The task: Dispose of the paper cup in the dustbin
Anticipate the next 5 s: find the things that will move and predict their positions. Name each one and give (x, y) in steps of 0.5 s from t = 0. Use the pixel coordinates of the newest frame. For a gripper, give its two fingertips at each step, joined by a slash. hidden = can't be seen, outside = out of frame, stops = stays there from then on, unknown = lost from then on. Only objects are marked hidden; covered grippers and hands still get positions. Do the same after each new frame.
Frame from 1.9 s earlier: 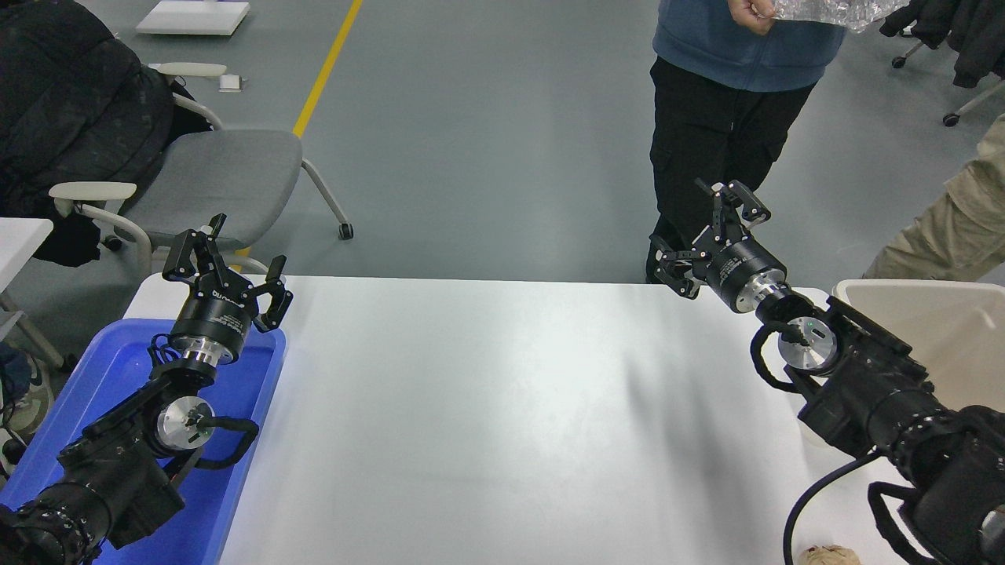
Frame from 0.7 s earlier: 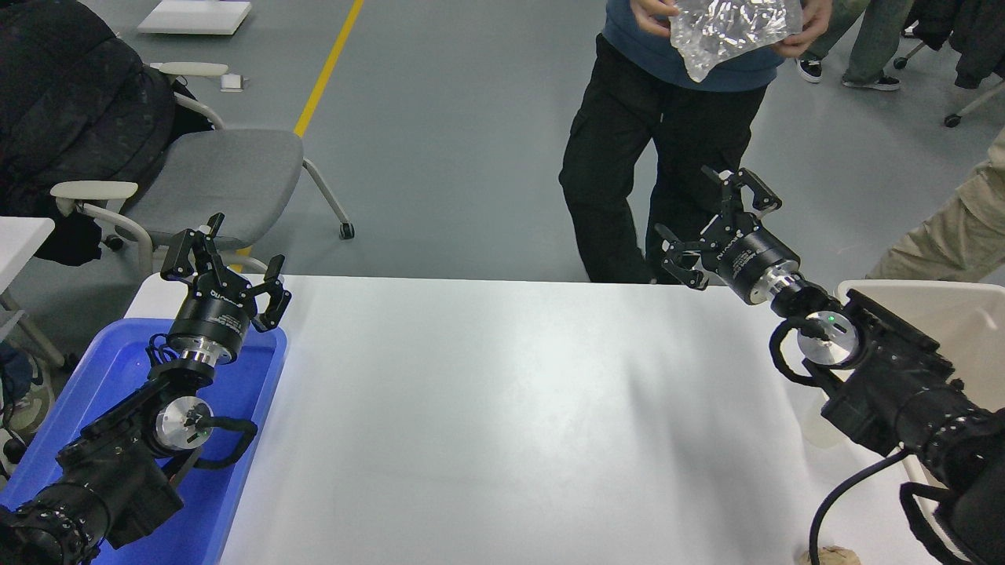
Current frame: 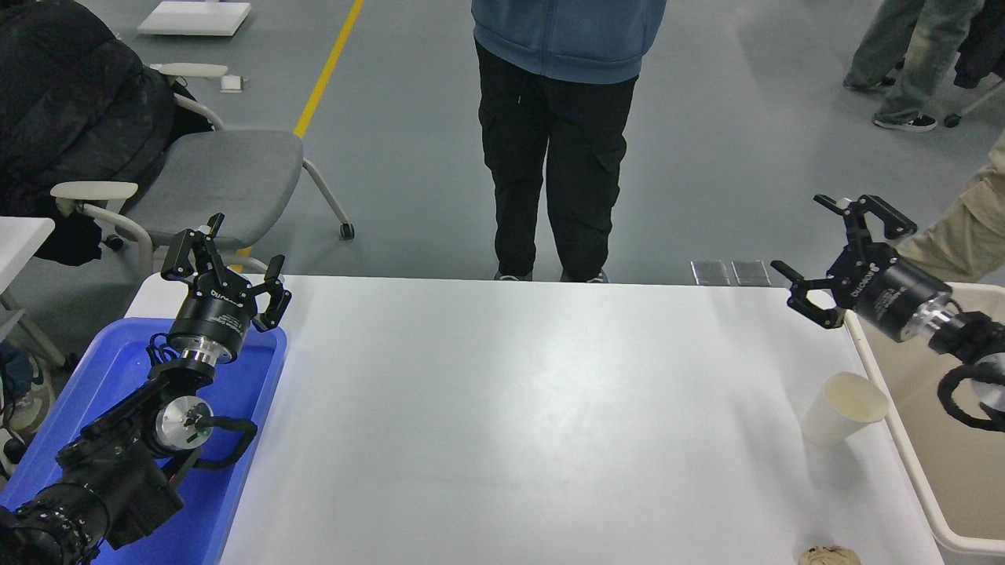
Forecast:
white paper cup: (843, 408) (843, 408) (843, 408) (843, 408) (843, 408) (843, 408) (843, 408) (843, 408) (850, 402) (862, 381) (891, 344)
robot's right gripper: (817, 193)/(774, 253) (893, 218)/(870, 283) (843, 294)/(871, 340) (843, 357)/(898, 374) (848, 384)/(907, 390) (847, 388)/(907, 388) (849, 390)/(894, 388) (860, 396)/(888, 395) (879, 405)/(879, 405) (882, 392)/(882, 392) (912, 350)/(912, 350)

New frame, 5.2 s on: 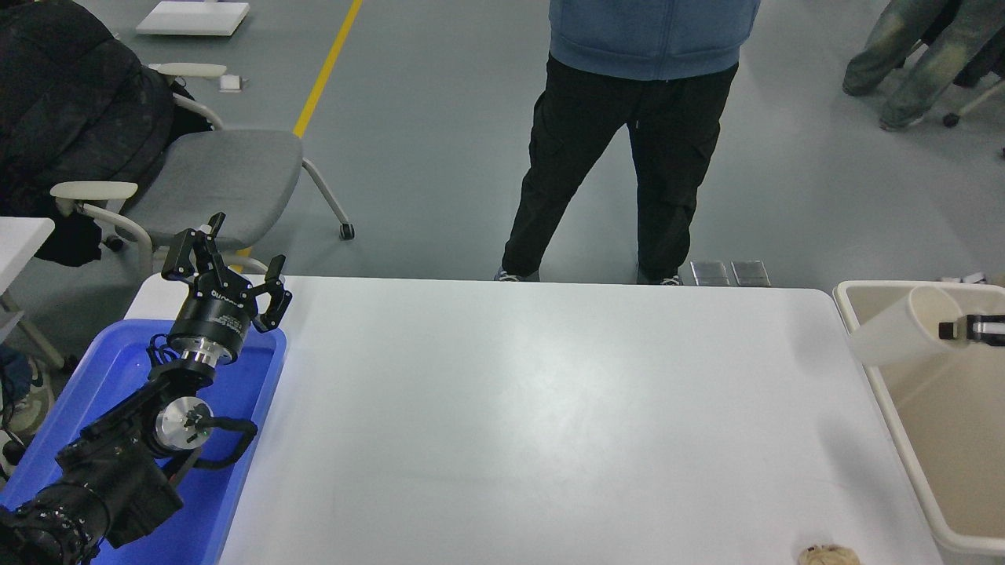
white paper cup: (906, 326) (972, 285) hidden hidden hidden hidden (983, 469) (955, 500) hidden hidden hidden
robot's right gripper: (937, 328)/(937, 328) (1001, 290)/(1001, 290) outside outside outside outside (996, 495)/(996, 495) outside/(979, 523) outside/(1002, 505) outside/(1003, 377) (935, 191)/(880, 249)

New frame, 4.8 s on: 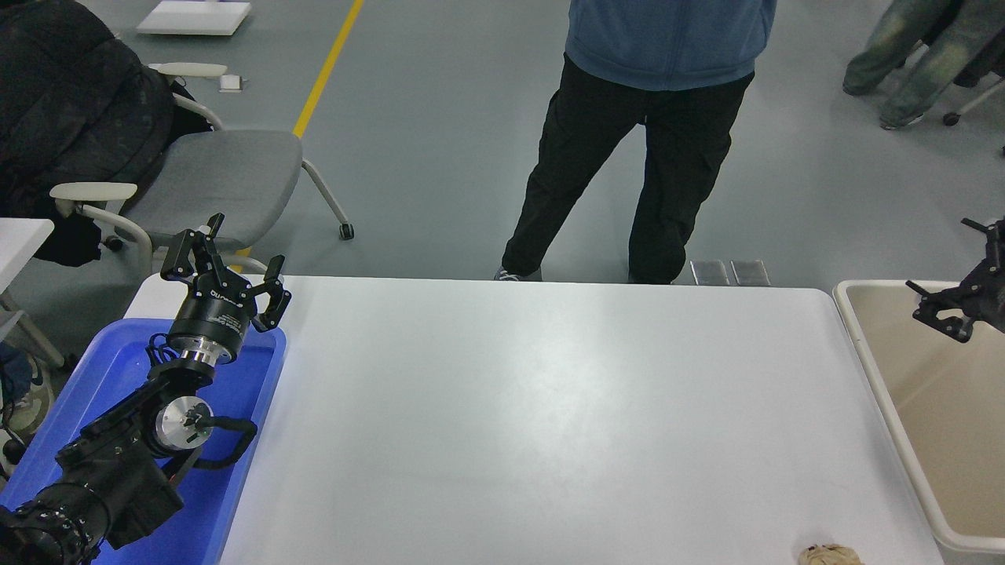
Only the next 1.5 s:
robot's right gripper: (981, 229)/(927, 284) (830, 171)/(781, 228) (710, 177)/(666, 233) (646, 190)/(604, 244)

